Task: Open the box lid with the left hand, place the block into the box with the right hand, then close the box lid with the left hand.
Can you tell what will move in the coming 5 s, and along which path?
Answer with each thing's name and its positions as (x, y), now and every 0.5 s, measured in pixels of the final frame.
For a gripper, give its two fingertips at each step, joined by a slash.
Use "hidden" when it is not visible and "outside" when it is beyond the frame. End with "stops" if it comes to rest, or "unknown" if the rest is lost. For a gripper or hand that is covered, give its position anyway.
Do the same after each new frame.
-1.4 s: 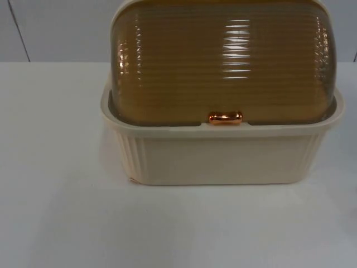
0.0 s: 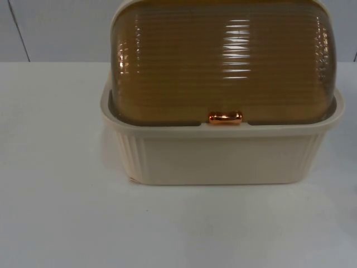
left gripper: outside outside outside (242, 96)/(241, 30) (241, 169)/(245, 98) (241, 170)/(245, 115) (243, 153)/(245, 119) (239, 138)/(240, 119) (227, 126)/(228, 112) (224, 124)/(225, 112) (223, 111)/(224, 99)

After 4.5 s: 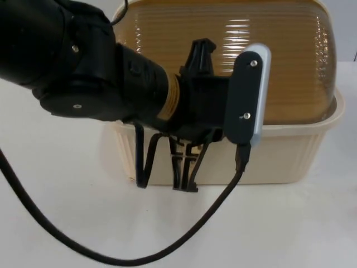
translucent amber box lid: (224, 63) (224, 56) (223, 38) (223, 29) (222, 21) stops
left gripper: (224, 124)/(225, 112) (223, 111)/(224, 99) (226, 74)/(227, 62) (222, 38)/(222, 28) (217, 9)/(214, 0) (211, 9)/(201, 0) outside outside outside outside outside

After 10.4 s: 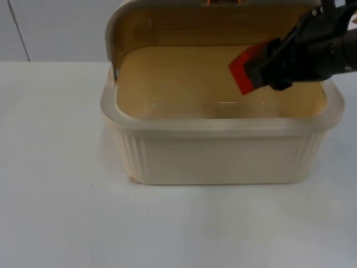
red block: (253, 67) (243, 93) (232, 120) (230, 125) stops
right gripper: (246, 70)/(257, 54) (237, 75)/(248, 58) (228, 79)/(240, 63) (240, 68)/(254, 50) (264, 53)/(276, 37) (274, 49)/(286, 32) outside outside outside outside outside

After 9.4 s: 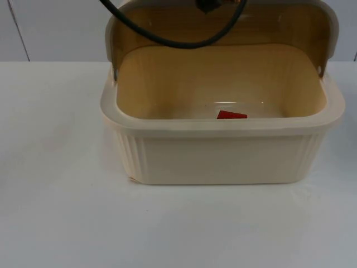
translucent amber box lid: (222, 22) (222, 22) (222, 22) (222, 22) (222, 20) (223, 19) (223, 20) (223, 36) (224, 59) (224, 61) (224, 63)
left gripper: (220, 2)/(218, 0) (219, 3)/(217, 0) (218, 4)/(216, 0) (222, 5)/(220, 0) (228, 5)/(225, 0) (233, 7)/(228, 1) (233, 11)/(228, 4) (235, 45)/(230, 35) (241, 89)/(237, 75) outside outside

